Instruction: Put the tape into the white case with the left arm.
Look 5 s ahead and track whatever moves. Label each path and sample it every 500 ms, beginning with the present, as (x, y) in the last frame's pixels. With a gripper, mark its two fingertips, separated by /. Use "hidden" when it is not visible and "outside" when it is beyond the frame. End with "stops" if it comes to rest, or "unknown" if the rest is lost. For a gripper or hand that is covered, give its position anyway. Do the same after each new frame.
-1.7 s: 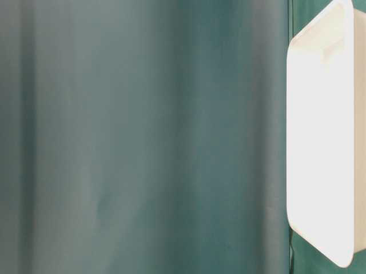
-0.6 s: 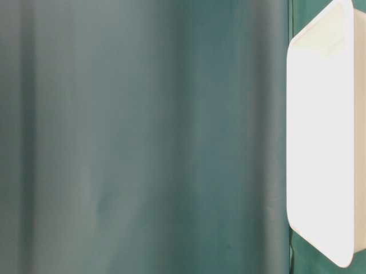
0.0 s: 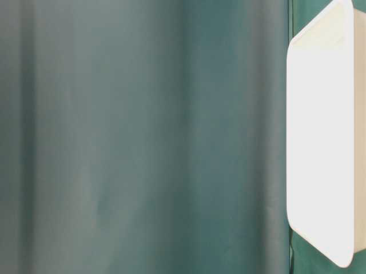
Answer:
robot's left gripper: outside outside (208, 273)/outside (249, 235)/outside (290, 201)/(325, 245) (336, 181)/outside outside outside outside outside (351, 164)/(364, 171)

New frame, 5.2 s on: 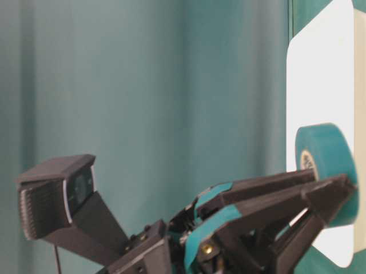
teal tape roll: (327, 175) (313, 187) (287, 173) (289, 154) (300, 148) (313, 145) (326, 144) stops
robot's left gripper: (320, 176)/(330, 184) (308, 183)/(315, 185) (285, 168)/(291, 168) (288, 148)/(294, 147) (300, 140)/(306, 138) (291, 142)/(318, 134) (267, 161)/(291, 156) (260, 192)/(286, 204) (254, 244)/outside outside outside

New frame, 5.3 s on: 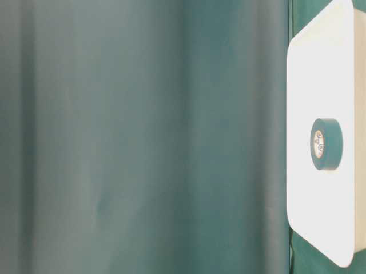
robot's left gripper: outside outside outside outside outside outside outside outside outside (308, 202)/(320, 213) (284, 154)/(291, 154)

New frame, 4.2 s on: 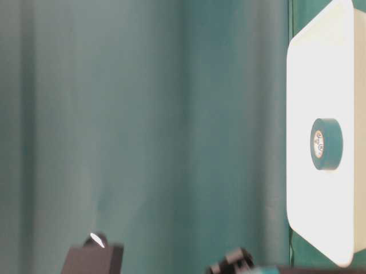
red tape roll: hidden hidden hidden (316, 145) (328, 139) (336, 135) stops
robot's left gripper: outside (285, 173)/(293, 177) (289, 149)/(296, 147) (298, 143)/(305, 141) (287, 143)/(314, 137) (276, 149)/(301, 143) (248, 182)/(271, 192) (249, 245)/outside outside outside outside

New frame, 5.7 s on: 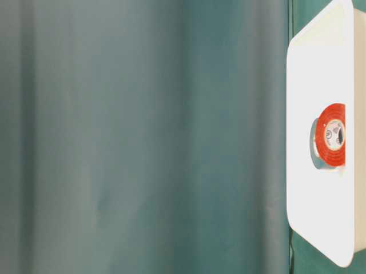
white tape roll: hidden hidden hidden hidden hidden hidden hidden hidden (348, 264) (324, 239) (308, 215)
robot's left gripper: outside outside outside outside outside outside outside outside (342, 259)/(354, 271) (302, 230)/(311, 234) (292, 202)/(301, 204)

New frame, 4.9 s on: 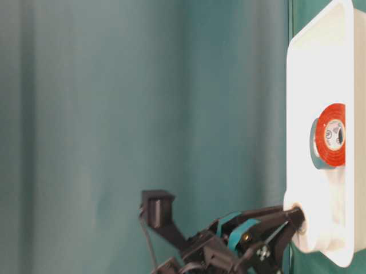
red tape roll: (336, 135) (336, 135) (337, 135) (342, 136) stops
white tape roll: (308, 220) (307, 202) (307, 198) (321, 193) (324, 192) stops
robot's left gripper: (291, 206)/(300, 209) (288, 193)/(296, 194) (286, 192)/(301, 193) (278, 195)/(305, 197) (250, 217)/(276, 223) (236, 253)/(260, 264) outside outside outside outside outside

